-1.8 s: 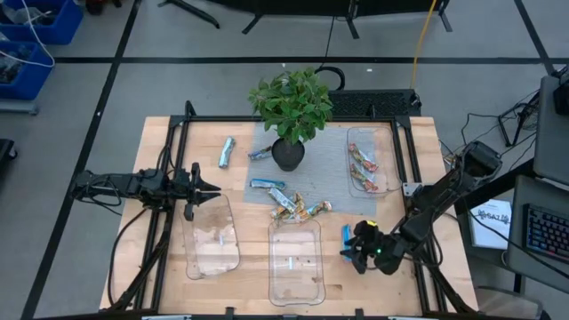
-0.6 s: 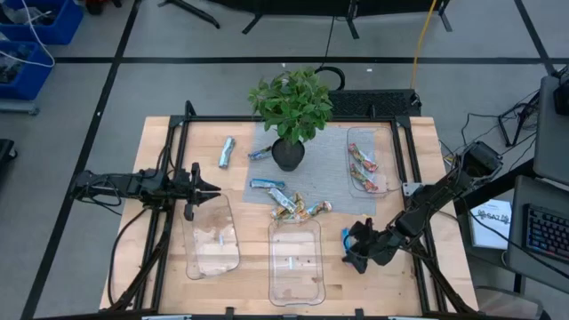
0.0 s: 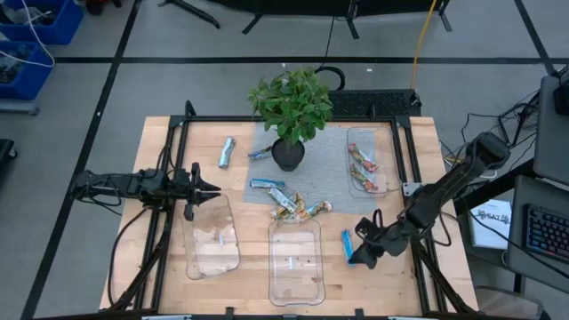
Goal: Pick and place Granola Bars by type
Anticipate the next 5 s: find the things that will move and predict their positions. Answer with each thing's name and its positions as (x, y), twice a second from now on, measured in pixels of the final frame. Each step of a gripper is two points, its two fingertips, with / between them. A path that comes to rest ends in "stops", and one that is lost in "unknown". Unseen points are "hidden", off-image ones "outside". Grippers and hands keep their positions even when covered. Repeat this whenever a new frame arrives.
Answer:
blue granola bar: (348, 247) (349, 248) (349, 249) (349, 249) (349, 249) (349, 249) (346, 247) (340, 242) (337, 232) (341, 219) (350, 203)
robot's right gripper: (349, 261)/(352, 256) (353, 247)/(357, 242) (347, 241)/(351, 235) (345, 243)/(350, 237) (343, 244)/(348, 239) (344, 242)/(346, 239) (344, 241)/(344, 241) (335, 239)/(335, 239) (337, 228)/(337, 228) (342, 215)/(342, 215) (352, 199)/(352, 199)

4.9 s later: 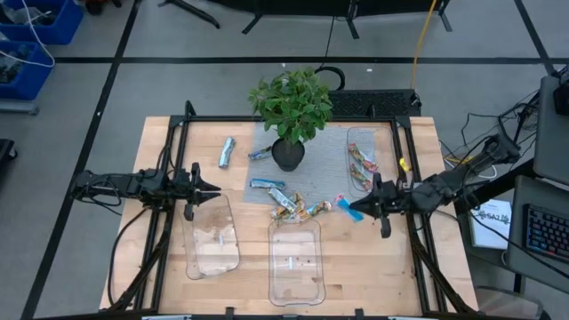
blue granola bar: (349, 208) (354, 185) (360, 163) (367, 154) (374, 154) (374, 157) (370, 162) (369, 166) (368, 169) stops
robot's right gripper: (350, 204)/(350, 204) (356, 175)/(356, 175) (362, 153)/(362, 153) (369, 141)/(369, 141) (381, 147)/(381, 147) (376, 152)/(376, 152) (373, 156)/(373, 156) (365, 154)/(370, 151) (355, 167)/(353, 160) (347, 190)/(345, 183) (328, 213)/(327, 205)

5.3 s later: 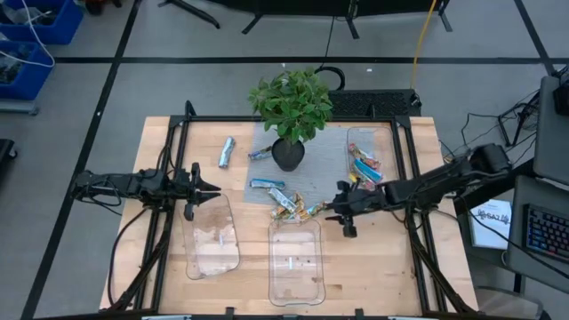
orange and blue granola bar: (314, 211) (312, 212) (311, 213) (309, 212) (308, 205) (314, 207) (318, 228) (317, 252) (315, 269) (314, 276) (315, 278)
robot's right gripper: (325, 216)/(325, 208) (323, 209)/(324, 197) (321, 213)/(322, 202) (321, 206)/(321, 206) (319, 197)/(319, 197) (325, 191)/(325, 191) (329, 211)/(329, 211) (323, 234)/(323, 234) (318, 250)/(318, 250) (316, 255)/(316, 255) (322, 266)/(322, 266)

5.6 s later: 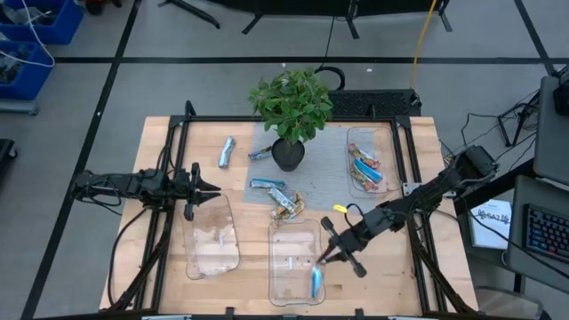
orange and blue granola bar: (317, 281) (293, 260) (292, 259) (292, 258) (292, 257) (290, 272) (288, 281) stops
robot's left gripper: (221, 190)/(221, 194) (221, 190)/(221, 194) (221, 190)/(220, 194) (221, 190)/(220, 194) (221, 190)/(220, 194) (221, 190)/(220, 194) (220, 187)/(219, 191) (218, 178)/(218, 182) (230, 179)/(230, 183) (256, 182)/(256, 186) (254, 178)/(257, 186)
robot's right gripper: (317, 264)/(317, 264) (299, 243)/(299, 243) (294, 241)/(294, 241) (293, 246)/(293, 246) (294, 250)/(293, 239) (301, 259)/(298, 248) (311, 253)/(307, 242) (343, 201)/(343, 191) (358, 189)/(360, 178) (355, 192)/(357, 181) (354, 193)/(356, 182)

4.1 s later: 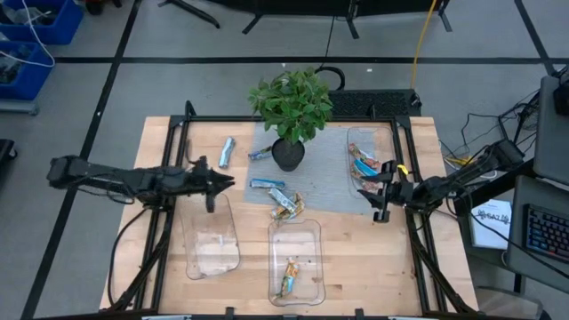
silver and blue granola bar: (283, 200) (283, 200) (283, 200) (283, 200) (284, 201) (285, 201) (288, 198) (293, 190) (286, 238) (268, 281) (272, 277)
robot's left gripper: (235, 179)/(236, 183) (258, 181)/(259, 185) (253, 177)/(257, 187) (269, 188)/(269, 200) (274, 185)/(275, 197) (276, 188)/(277, 198) (278, 191)/(278, 191) (281, 181)/(281, 181) (283, 221)/(283, 221) (271, 261)/(271, 261) (276, 270)/(276, 270)

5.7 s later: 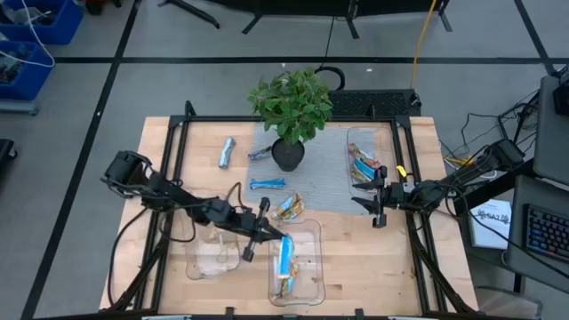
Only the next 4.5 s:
robot's left gripper: (285, 239)/(285, 239) (295, 239)/(295, 239) (284, 241)/(284, 241) (282, 243)/(282, 243) (289, 239)/(289, 239) (289, 241)/(288, 242) (291, 249)/(290, 253) (301, 243)/(297, 254) (273, 189)/(274, 199) (267, 181)/(268, 188)

